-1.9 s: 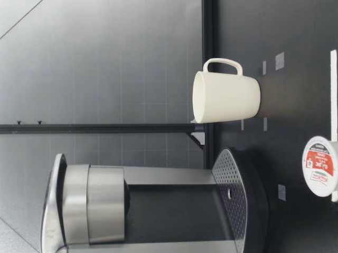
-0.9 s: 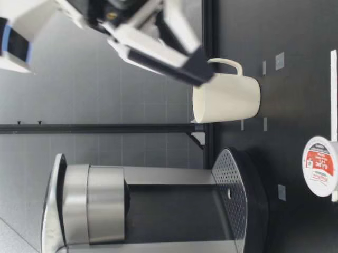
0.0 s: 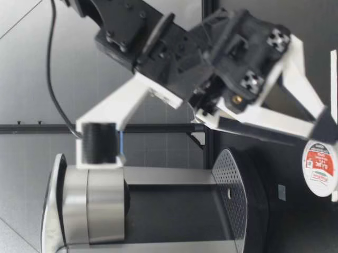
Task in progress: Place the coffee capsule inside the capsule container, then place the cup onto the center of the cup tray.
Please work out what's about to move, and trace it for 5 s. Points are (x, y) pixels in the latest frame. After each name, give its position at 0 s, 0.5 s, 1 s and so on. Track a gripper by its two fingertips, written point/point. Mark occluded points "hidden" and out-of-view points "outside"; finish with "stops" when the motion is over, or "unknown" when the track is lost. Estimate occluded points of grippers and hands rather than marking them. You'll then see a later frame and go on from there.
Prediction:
white coffee capsule: (324, 167) (324, 167) (324, 167) (277, 140) (258, 101) (245, 75) (244, 75) (239, 80) (231, 86) (210, 95) (134, 116)
silver coffee machine lid: (66, 204) (66, 204) (66, 204) (66, 204) (66, 204) (66, 204) (66, 204) (59, 205) (47, 207) (37, 208) (31, 210)
right gripper: (337, 141)/(294, 142) (337, 169)/(309, 165) (337, 176)/(321, 171) (278, 145)/(259, 138) (253, 103)/(235, 102) (238, 75)/(221, 80) (236, 75)/(220, 80) (231, 79)/(216, 83) (222, 85)/(209, 88) (199, 94)/(190, 94) (118, 114)/(124, 104)
left gripper: outside outside outside (63, 231)/(58, 229) (60, 205)/(56, 204) (63, 187)/(59, 187) (57, 190)/(52, 190) (41, 195)/(38, 195) (21, 200)/(17, 200) (4, 203)/(1, 204) outside

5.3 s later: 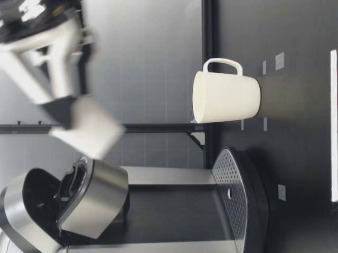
white coffee capsule: (88, 128) (11, 146) (29, 158) (48, 171) (66, 183) (68, 184) (69, 184) hidden hidden hidden hidden
silver coffee machine lid: (27, 212) (27, 212) (27, 212) (27, 212) (27, 212) (28, 211) (29, 211) (35, 209) (45, 207) (51, 206) (62, 205)
right gripper: (70, 126)/(84, 110) (0, 149)/(5, 132) (21, 163)/(27, 146) (43, 177)/(50, 160) (64, 191)/(72, 174) (38, 166)/(42, 154) (11, 142)/(12, 134) outside outside outside outside
left gripper: outside outside outside outside outside outside outside outside (2, 244)/(0, 242) (12, 219)/(9, 218) (31, 194)/(27, 192)

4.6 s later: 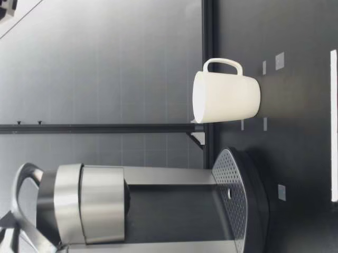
cream mug: (226, 95) (226, 95) (226, 95) (226, 95) (226, 95) (226, 95) (226, 95) (225, 95) (211, 122) (197, 152) (198, 167)
silver coffee machine lid: (52, 206) (65, 204) stops
right gripper: outside outside outside (116, 50)/(112, 54) (160, 56)/(154, 61) (202, 63)/(193, 68) (217, 68)/(208, 71) (220, 69)/(216, 71) (207, 96)/(203, 97) (194, 126)/(192, 127) (195, 142)/(198, 143)
left gripper: (14, 213)/(11, 211) (35, 189)/(31, 188) outside outside outside outside outside outside outside outside outside

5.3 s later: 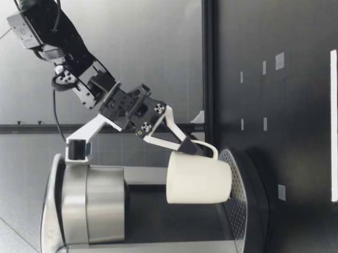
right gripper: (195, 152)/(201, 153) (197, 154)/(202, 155) (197, 154)/(203, 155) (195, 150)/(202, 154) (186, 130)/(195, 141) (154, 110)/(156, 108) (131, 106)/(136, 103) (113, 102)/(121, 99) (118, 103)/(125, 100) (121, 103)/(128, 100) (124, 103)/(131, 100)
left gripper: outside outside outside outside outside outside outside (30, 207)/(27, 203) (39, 204)/(37, 200) stops

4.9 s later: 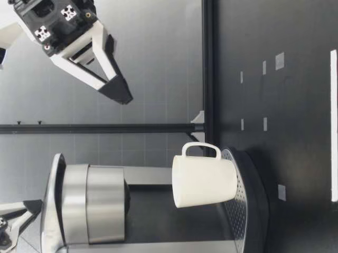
right gripper: (124, 103)/(130, 100) (127, 102)/(134, 99) (126, 103)/(133, 99) (128, 102)/(135, 98) (130, 101)/(137, 97) (133, 100)/(139, 96) (132, 95)/(137, 91) (131, 89)/(136, 85) (110, 82)/(116, 79) (62, 73)/(69, 71) (28, 65)/(37, 63)
left gripper: (43, 204)/(41, 200) (36, 202)/(33, 198) (37, 192)/(34, 188) (40, 191)/(37, 186) (43, 189)/(40, 185) (46, 188)/(43, 184) outside outside outside outside outside

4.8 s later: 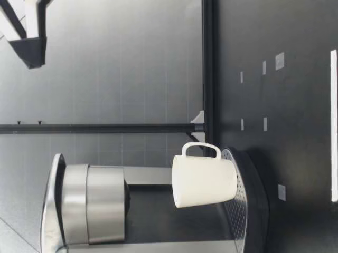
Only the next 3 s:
right gripper: (33, 68)/(41, 66) (21, 59)/(30, 58) (14, 53)/(24, 51) (26, 53)/(35, 52) (33, 57)/(42, 54) (39, 59)/(47, 57) (39, 60)/(48, 57)
left gripper: outside outside (27, 199)/(17, 199) (14, 200)/(7, 201) (1, 203)/(0, 204) outside outside

